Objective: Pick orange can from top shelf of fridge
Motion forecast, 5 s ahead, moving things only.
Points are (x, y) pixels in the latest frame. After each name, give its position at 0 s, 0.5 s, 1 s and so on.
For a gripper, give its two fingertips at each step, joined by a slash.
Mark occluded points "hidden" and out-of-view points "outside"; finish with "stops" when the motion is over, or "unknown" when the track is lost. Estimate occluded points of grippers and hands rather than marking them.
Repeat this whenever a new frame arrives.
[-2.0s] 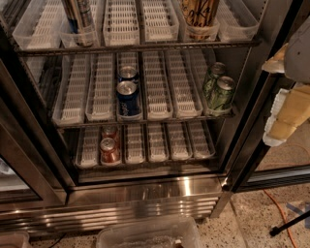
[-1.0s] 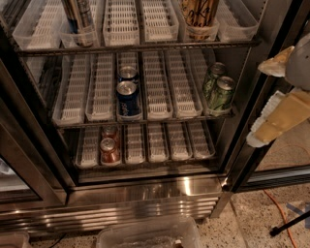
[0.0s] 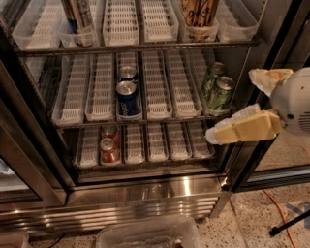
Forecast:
robot gripper: (207, 137)/(250, 73) (186, 128)/(242, 67) (172, 114)/(236, 59) (172, 113)/(238, 57) (169, 108)/(242, 52) (172, 101)/(247, 47) (172, 97)/(246, 44) (171, 88)/(245, 39) (171, 80)/(248, 35) (172, 72)/(251, 31) (174, 65)/(254, 28)

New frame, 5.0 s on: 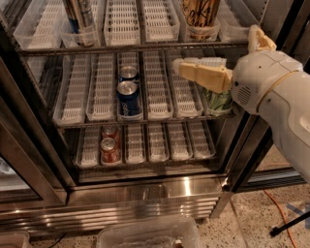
robot gripper: (174, 65)/(254, 28) (170, 58)/(248, 28) (168, 55)/(245, 26) (173, 47)/(249, 21) (175, 41)/(249, 16) (174, 38)/(247, 15) (173, 35)/(245, 15) (176, 31)/(237, 14) (179, 30)/(233, 14) (182, 28)/(230, 14) (184, 24)/(227, 12)

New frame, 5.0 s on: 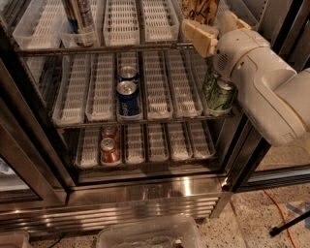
orange can: (201, 12) (201, 12) (201, 12) (200, 11) (200, 9) (200, 8) (201, 7) (201, 7) (203, 6) (207, 3) (211, 0)
robot gripper: (184, 24)/(227, 12) (181, 23)/(225, 10) (178, 21)/(222, 7) (177, 16)/(220, 2) (177, 13)/(218, 0) (178, 10)/(217, 0) (183, 7)/(216, 0) (183, 7)/(216, 0) (185, 4)/(219, 0) (188, 1)/(223, 0) (193, 0)/(228, 0)

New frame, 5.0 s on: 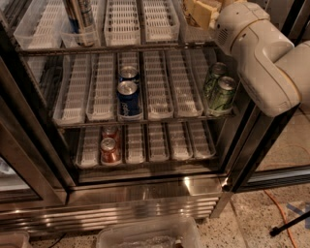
orange can: (211, 0) (209, 2) (208, 3) (201, 8) (184, 17) (178, 25) (199, 37) (202, 48) (196, 50) (174, 76) (157, 106)
robot gripper: (193, 0)/(228, 0) (190, 1)/(227, 0) (187, 1)/(227, 0) (180, 6)/(221, 0) (163, 18)/(202, 2) (158, 33)/(195, 8) (179, 49)/(213, 21) (184, 63)/(215, 32) (180, 67)/(209, 33) (161, 98)/(185, 56) (148, 130)/(168, 84)

